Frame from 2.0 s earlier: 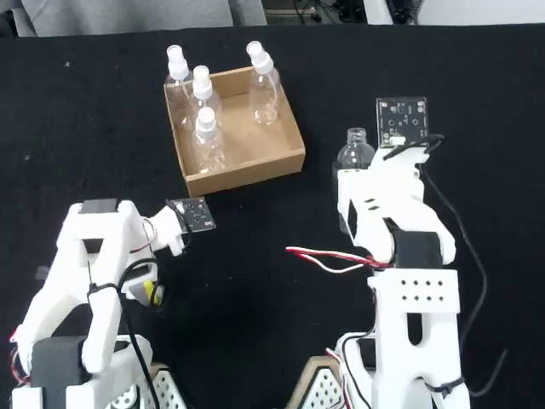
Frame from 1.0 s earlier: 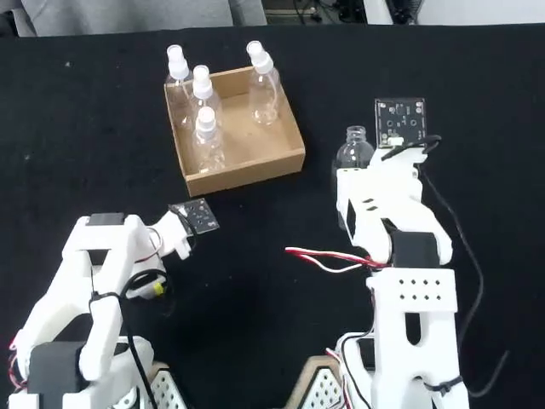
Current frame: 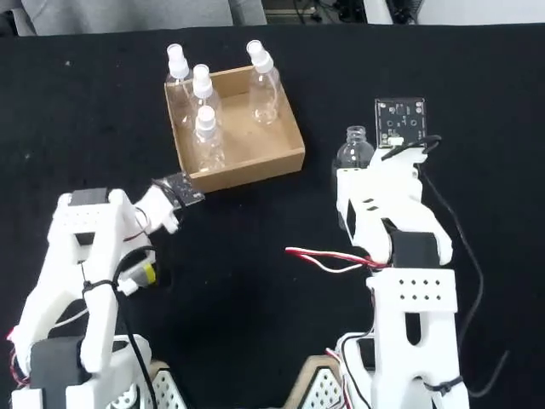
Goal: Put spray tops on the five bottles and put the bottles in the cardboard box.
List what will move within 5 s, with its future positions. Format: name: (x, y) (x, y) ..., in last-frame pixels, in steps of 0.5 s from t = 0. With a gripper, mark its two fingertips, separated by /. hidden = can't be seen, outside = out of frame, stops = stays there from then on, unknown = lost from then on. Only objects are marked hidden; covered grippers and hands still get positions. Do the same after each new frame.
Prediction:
clear plastic bottle: (354, 178) (354, 178) (354, 178) (354, 178) (354, 178) (354, 178) (354, 178) (357, 176) (331, 188) (311, 194) (294, 200)
white spray top with tube: (115, 291) (115, 292) (115, 290) (114, 288) (111, 279) (106, 257) (99, 243) (99, 213) (106, 207) (107, 185) (109, 163)
left gripper: (140, 272)/(151, 284) (140, 273)/(150, 285) (139, 272)/(148, 282) (138, 270)/(146, 279) (134, 258)/(143, 267) (129, 232)/(138, 241) (125, 205)/(135, 213) (112, 181)/(124, 183) (102, 167)/(115, 168) (85, 151)/(101, 147) (70, 138)/(87, 131)
right gripper: (334, 165)/(376, 161) (334, 165)/(376, 161) (334, 165)/(376, 161) (334, 165)/(376, 161) (334, 165)/(376, 161) (334, 165)/(376, 161) (334, 165)/(376, 161) (335, 161)/(378, 157) (307, 175)/(349, 166) (286, 183)/(327, 169) (267, 190)/(307, 171)

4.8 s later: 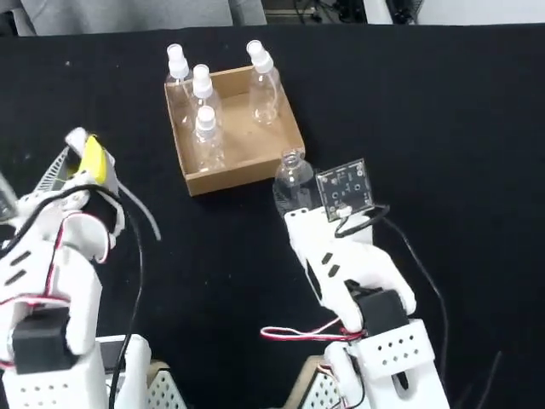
clear plastic bottle: (301, 197) (284, 204) (271, 205) (263, 206) (259, 206) (255, 207) (255, 207) (255, 207) (254, 208) stops
white spray top with tube: (107, 169) (112, 154) (121, 146) (130, 142) (140, 144) (150, 147) (143, 143) (169, 154) (194, 166) (216, 178) (234, 187)
left gripper: (73, 141)/(92, 135) (65, 134)/(78, 124) (73, 128)/(81, 119) (82, 126)/(87, 116) (92, 127)/(98, 118) (102, 129)/(109, 119) (93, 127)/(99, 117) (127, 135)/(135, 126) (159, 145)/(169, 137) (188, 155)/(200, 149) (210, 163)/(225, 159)
right gripper: (274, 187)/(314, 170) (256, 194)/(296, 173) (244, 199)/(282, 176) (235, 203)/(273, 178) (231, 205)/(269, 178) (228, 208)/(265, 179) (228, 208)/(265, 179) (228, 208)/(265, 179) (227, 209)/(263, 181) (226, 211)/(261, 182) (225, 212)/(260, 184)

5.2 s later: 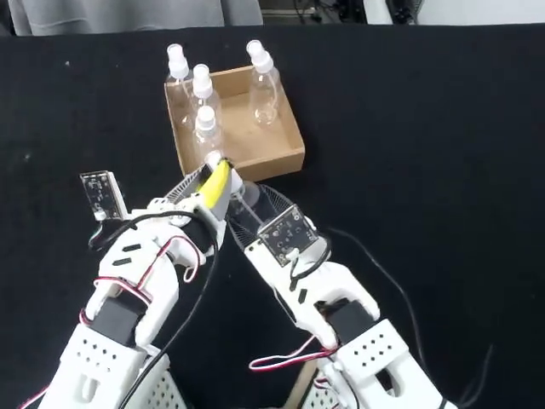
clear plastic bottle: (252, 210) (250, 211) (250, 211) (245, 212) (240, 213) (242, 211) (243, 209) (242, 205) (241, 201) (244, 194) (256, 190)
white spray top with tube: (234, 187) (232, 187) (232, 187) (228, 187) (224, 188) (228, 186) (232, 183) (234, 181) (236, 180) (248, 181) (259, 176)
left gripper: (209, 163)/(227, 159) (209, 177)/(253, 170) (198, 170)/(245, 154) (174, 165)/(216, 143) (149, 161)/(186, 131) (161, 162)/(202, 139) (173, 163)/(218, 147) (176, 167)/(222, 153) (178, 170)/(223, 158) (173, 174)/(218, 161) (138, 182)/(179, 162)
right gripper: (225, 212)/(260, 184) (224, 213)/(258, 185) (224, 213)/(258, 185) (220, 215)/(254, 186) (215, 216)/(250, 187) (215, 212)/(250, 183) (214, 208)/(250, 180) (214, 207)/(252, 179) (216, 205)/(255, 177) (223, 198)/(264, 173) (235, 194)/(275, 170)

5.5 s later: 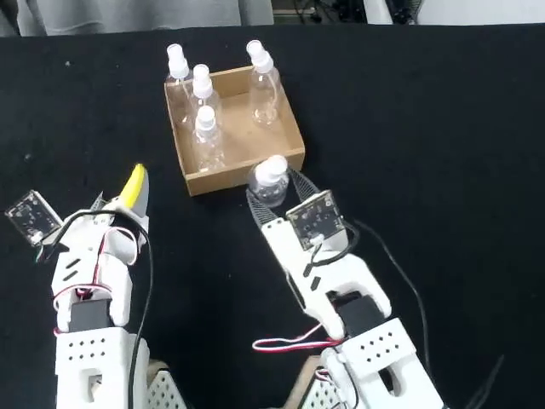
clear plastic bottle: (267, 187) (281, 172) (289, 150) (288, 122) (270, 110) (274, 96) (271, 98) (271, 108) (272, 115) (275, 120) (280, 124)
white spray top with tube: (271, 171) (287, 155) (298, 134) (298, 106) (272, 78) (279, 61) (277, 64) (276, 76) (277, 85) (281, 90) (287, 95)
right gripper: (247, 189)/(287, 166) (260, 173)/(304, 152) (265, 152)/(316, 130) (262, 122)/(317, 101) (246, 103)/(291, 80) (255, 93)/(295, 76) (254, 95)/(292, 79) (255, 103)/(292, 87) (255, 109)/(292, 94) (259, 111)/(296, 98) (263, 112)/(302, 107)

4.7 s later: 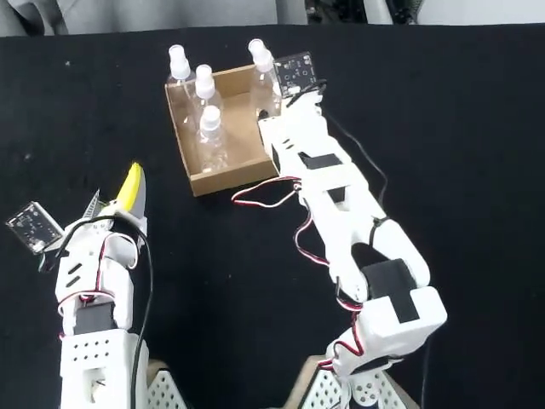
left gripper: (100, 188)/(135, 162) (100, 188)/(135, 162) (100, 188)/(135, 162) (100, 188)/(135, 162) (100, 188)/(135, 162) (100, 188)/(135, 162) (100, 188)/(135, 162) (99, 188)/(131, 165) (99, 188)/(120, 173) (99, 188)/(109, 181) (105, 188)/(112, 184)
right gripper: (261, 110)/(298, 100) (263, 116)/(303, 109) (263, 123)/(304, 115) (263, 128)/(304, 117) (262, 133)/(305, 119) (264, 138)/(307, 122) (273, 147)/(317, 131) (284, 163)/(324, 149) (293, 184)/(323, 175) (303, 205)/(322, 200) (304, 218)/(319, 214)

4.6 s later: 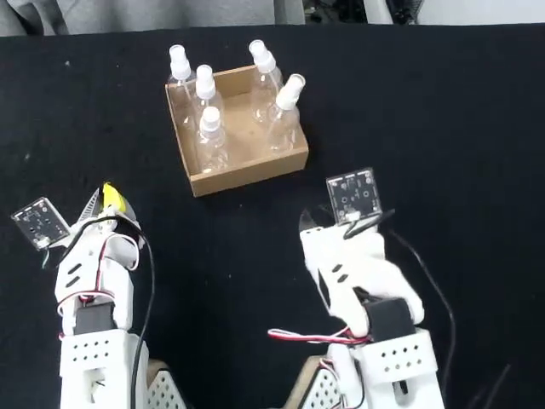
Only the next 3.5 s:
left gripper: (99, 187)/(106, 182) (107, 189)/(114, 184) (112, 189)/(118, 185) (111, 192)/(118, 187) (109, 198)/(116, 193) (130, 251)/(138, 250) (130, 265)/(138, 263) (130, 278)/(139, 277)
right gripper: (305, 210)/(322, 205) (304, 220)/(319, 216) (303, 230)/(316, 226) (305, 249)/(317, 246) (310, 283)/(320, 279) stops

